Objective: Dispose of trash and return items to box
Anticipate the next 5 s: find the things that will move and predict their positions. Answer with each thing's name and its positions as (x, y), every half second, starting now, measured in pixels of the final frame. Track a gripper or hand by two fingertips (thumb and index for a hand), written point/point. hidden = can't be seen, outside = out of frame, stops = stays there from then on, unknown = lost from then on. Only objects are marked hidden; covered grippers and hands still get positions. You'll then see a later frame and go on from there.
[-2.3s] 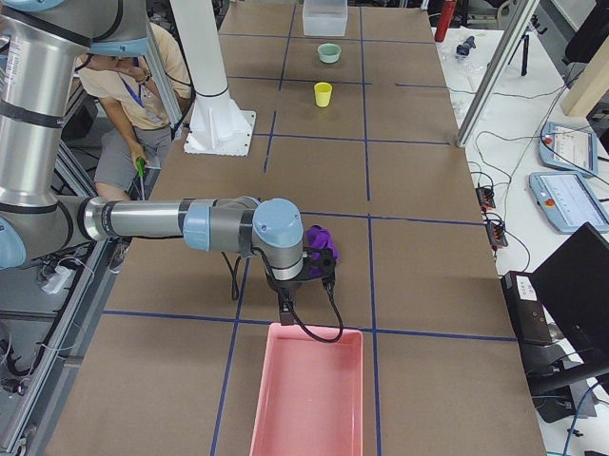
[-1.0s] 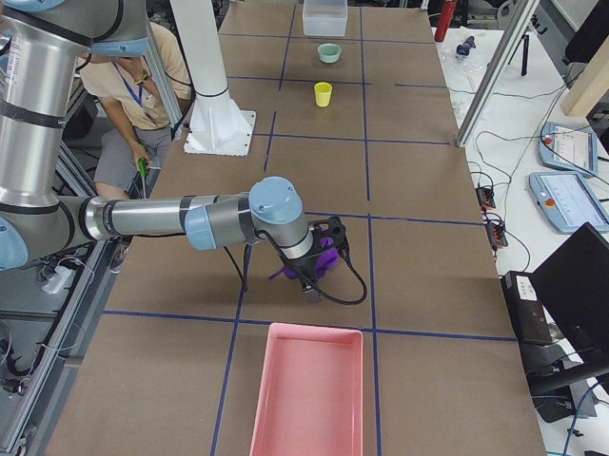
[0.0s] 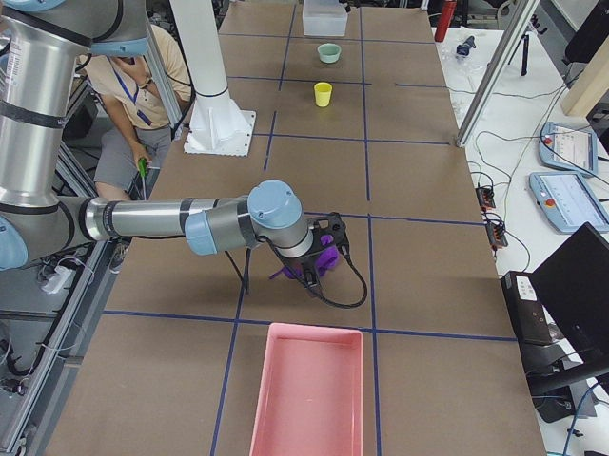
yellow cup: (323, 94) (323, 94) (323, 94) (323, 92) (325, 89) (326, 86) (346, 44) (359, 16) hidden hidden (324, 4)
robot's left gripper: (357, 17)/(348, 22) (341, 50)/(337, 57) (324, 74)/(326, 84) (321, 82)/(323, 91) (324, 91)/(325, 97) (328, 86)/(328, 87) (356, 37)/(355, 37) outside outside outside (328, 4)/(328, 5)

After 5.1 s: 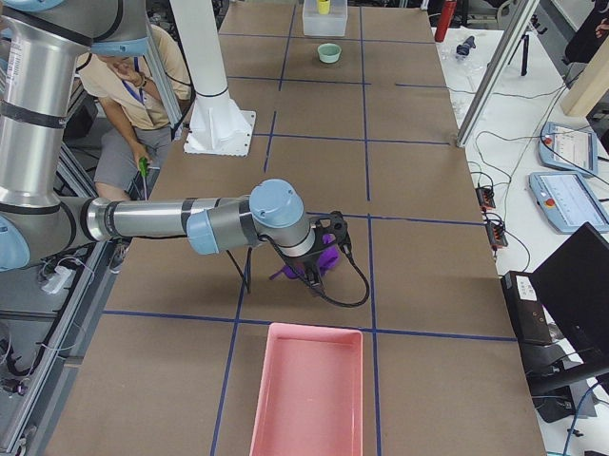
yellow cup: (324, 4) (317, 13) (318, 20) stops
hand on the right: (118, 64)/(107, 63) (118, 64)/(107, 63) (118, 64)/(107, 63) (121, 63)/(109, 61) (125, 61)/(115, 58) (126, 61)/(116, 58) (129, 62)/(121, 59) (134, 63)/(126, 60) outside outside (137, 64)/(128, 61)
robot's left gripper: (328, 6)/(327, 6) (322, 17)/(322, 17) (321, 18)/(317, 20) (325, 16)/(318, 19) (338, 7)/(329, 14) outside/(331, 5) outside outside stops
robot's right gripper: (312, 256)/(321, 289) (312, 259)/(320, 291) (311, 259)/(320, 292) (312, 258)/(321, 291) (317, 248)/(325, 280) (321, 236)/(328, 268) (314, 219)/(320, 247) (320, 226)/(324, 251) (322, 229)/(328, 252) (322, 237)/(325, 247) (330, 245)/(330, 246)

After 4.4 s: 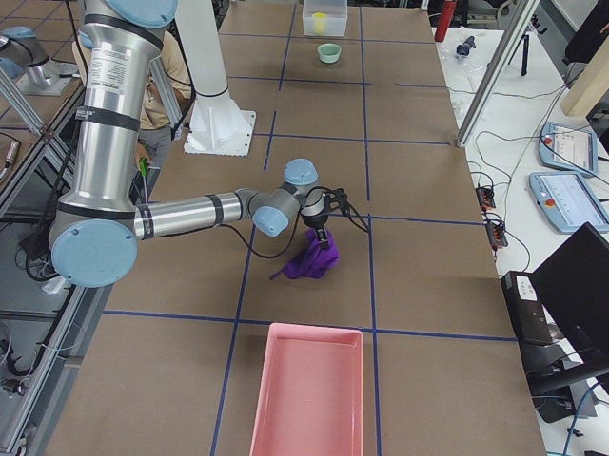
purple cloth: (313, 256) (320, 261) (322, 281) (315, 328) (308, 375) (305, 392) stops
hand on the right: outside outside (135, 63)/(126, 60) (130, 62)/(120, 59) (125, 61)/(114, 58) (124, 61)/(114, 58) (123, 61)/(112, 59) (120, 62)/(110, 60) (119, 63)/(109, 62) stops
robot's left gripper: outside outside outside outside outside outside/(351, 4) (364, 17)/(354, 25) (349, 32)/(340, 40) (339, 46)/(330, 53) (336, 53)/(329, 58) (329, 54)/(329, 54)
robot's right gripper: (322, 234)/(326, 249) (326, 242)/(326, 243) (342, 267)/(343, 268) (326, 324)/(328, 325) (318, 327)/(325, 343) (334, 266)/(343, 298) (335, 257)/(345, 288) stops

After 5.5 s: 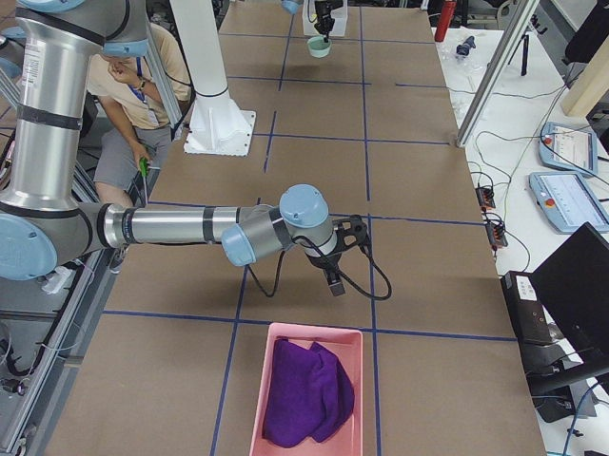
pale green bowl: (319, 47) (321, 29) (323, 11) (325, 7) (328, 15) stops
hand on the right: (118, 66)/(108, 66) (121, 71)/(110, 71) (123, 76)/(112, 77) (126, 78)/(114, 80) (127, 78)/(117, 82) (124, 76)/(113, 78) (120, 74)/(108, 73) stops
robot's left gripper: (328, 39)/(328, 39) (337, 9)/(337, 9) outside outside outside outside outside outside stops
robot's right gripper: (331, 259)/(341, 289) (331, 259)/(341, 290) (331, 260)/(341, 290) (332, 261)/(341, 291) (332, 262)/(341, 292) (332, 261)/(342, 292) (330, 258)/(338, 289) (316, 256)/(318, 287) (309, 262)/(309, 293) (310, 261)/(311, 292) (301, 268)/(300, 300)

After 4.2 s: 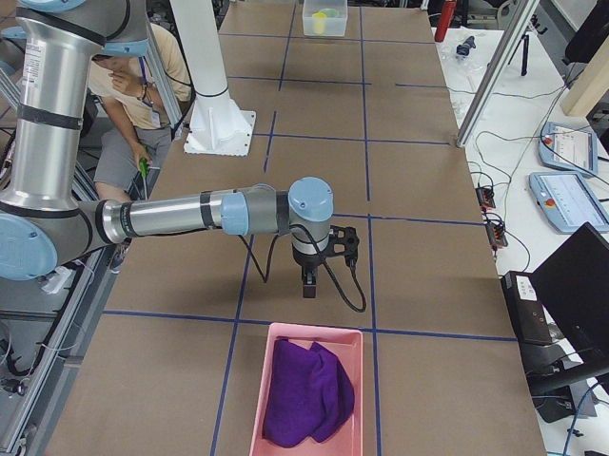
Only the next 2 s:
robot's right gripper: (310, 262)/(310, 293) (306, 264)/(306, 295) (301, 270)/(300, 302) stops

